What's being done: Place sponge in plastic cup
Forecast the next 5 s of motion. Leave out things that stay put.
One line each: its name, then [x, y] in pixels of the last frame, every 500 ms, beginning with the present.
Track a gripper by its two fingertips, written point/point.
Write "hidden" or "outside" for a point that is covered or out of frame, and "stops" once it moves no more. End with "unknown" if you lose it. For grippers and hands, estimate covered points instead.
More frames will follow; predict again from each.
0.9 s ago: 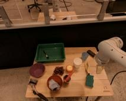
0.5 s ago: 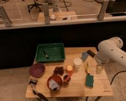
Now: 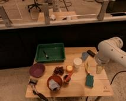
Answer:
green sponge: [90, 81] [90, 81] [90, 81] [90, 81] [90, 81] [90, 81] [90, 81] [90, 81] [89, 81] [90, 81] [93, 77]
robot's right gripper: [97, 73]/[93, 59] [97, 73]/[93, 59] [97, 73]/[93, 59] [99, 73]/[92, 60] [102, 74]/[89, 65] [101, 74]/[87, 67] [97, 78]/[83, 72] [96, 81]/[83, 76] [94, 83]/[82, 78] [91, 83]/[84, 80] [95, 78]/[88, 75]

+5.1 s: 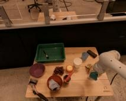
green sponge: [94, 75] [95, 59] [83, 46] [71, 45] [72, 45] [71, 45] [60, 44] [57, 48] [54, 50] [53, 52] [56, 56]
yellow banana: [89, 68] [90, 72] [90, 78] [90, 78] [90, 78] [90, 78] [90, 78] [90, 78] [90, 78] [90, 78] hidden
robot's right gripper: [96, 77]/[89, 73] [97, 61]/[90, 57] [86, 48]/[79, 45] [74, 47]/[67, 44] [72, 46]/[71, 45] [71, 45]/[70, 45] [60, 44]/[59, 44] [56, 47]/[54, 47] [58, 51]/[50, 47] [58, 54]/[48, 48] [56, 56]/[47, 48]

